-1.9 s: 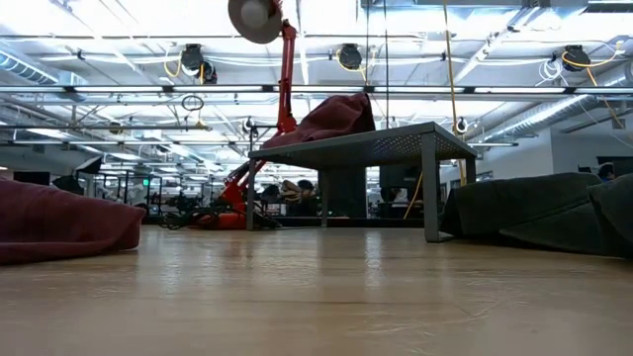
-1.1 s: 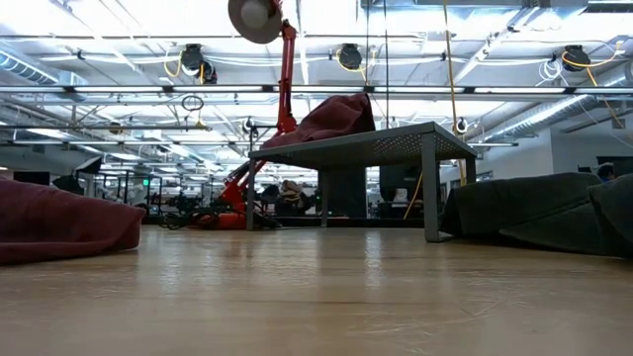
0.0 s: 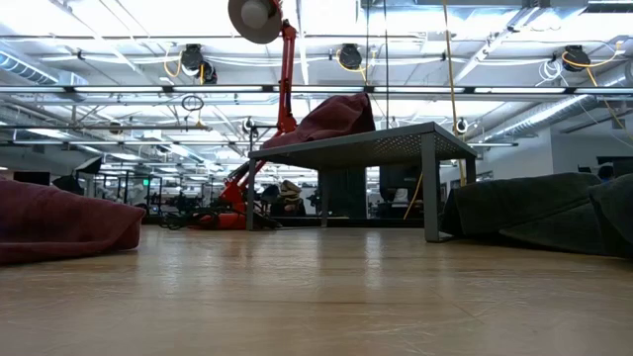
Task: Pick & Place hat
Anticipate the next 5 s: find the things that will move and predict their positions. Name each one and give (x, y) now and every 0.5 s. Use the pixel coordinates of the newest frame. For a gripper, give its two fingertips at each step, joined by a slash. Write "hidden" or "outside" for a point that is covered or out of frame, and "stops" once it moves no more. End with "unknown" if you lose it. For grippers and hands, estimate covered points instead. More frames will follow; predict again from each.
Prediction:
maroon cloth hat: hidden hidden hidden hidden hidden hidden hidden hidden (340, 27) (326, 50) (312, 73)
robot's right gripper: outside outside outside outside outside outside outside outside outside outside (300, 26)/(300, 26)

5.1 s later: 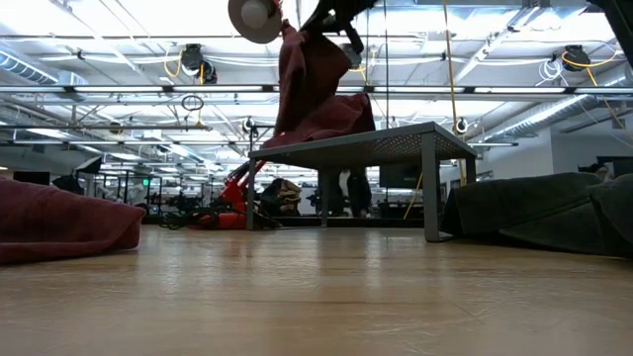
maroon cloth hat: (310, 77) (312, 89) (317, 101) (323, 111) (323, 118) stops
robot's right gripper: (300, 33)/(300, 33) (307, 62)/(307, 62) (328, 64)/(328, 64) (339, 83)/(339, 83) (350, 104)/(350, 104) (351, 83)/(363, 91) (389, 53)/(402, 63) outside/(420, 7) outside outside outside

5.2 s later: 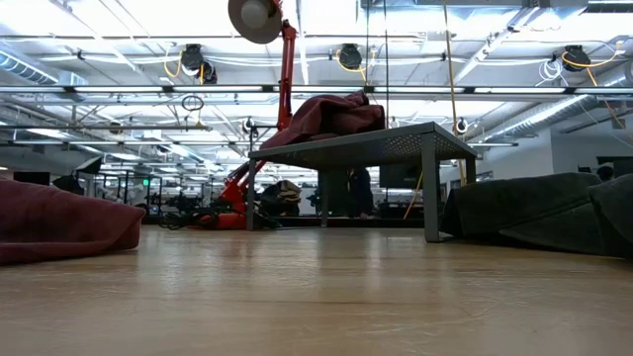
maroon cloth hat: (55, 222) (55, 222) (55, 222) (54, 222) (51, 219) (53, 205) (55, 192) (54, 126) (40, 71) (81, 41) (136, 15)
robot's right gripper: outside outside/(431, 5) (430, 31)/(433, 46) (418, 37)/(422, 52) (406, 21)/(410, 39) (399, 15)/(403, 34) (395, 3)/(397, 24) outside/(389, 7) outside/(385, 3) outside outside

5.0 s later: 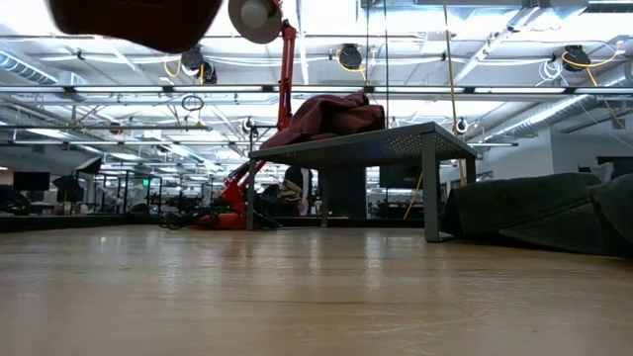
maroon cloth hat: (136, 15) (232, 12) (283, 2) hidden hidden (302, 2) (324, 1) (352, 4) (364, 10) (361, 22) (350, 29)

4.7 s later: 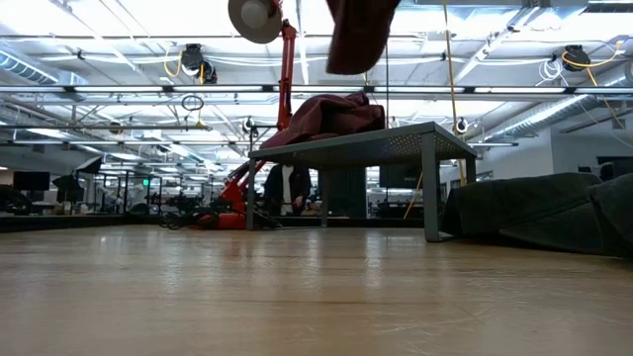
maroon cloth hat: (360, 27) (343, 31) (331, 47) (320, 64) (315, 76) (314, 85) (313, 95) (315, 105) stops
robot's right gripper: outside outside outside (304, 21)/(304, 21) (301, 35)/(301, 35) (302, 48)/(302, 48) (320, 56)/(320, 56) (335, 86)/(335, 86) (338, 99)/(342, 101) (357, 68)/(372, 80) (420, 30)/(437, 46)

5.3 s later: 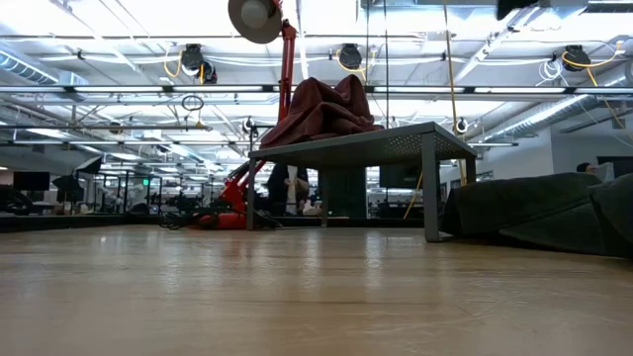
dark green cloth hat: (552, 213) (552, 213) (552, 213) (552, 213) (552, 213) (552, 213) (552, 214) (559, 213) (563, 191) (567, 140) (568, 90)
robot's right gripper: outside/(493, 15) outside outside outside outside (591, 131)/outside (566, 177)/(610, 178) (588, 190)/(602, 190) (585, 168)/(586, 168) (583, 129)/(583, 129) (586, 66)/(586, 66)

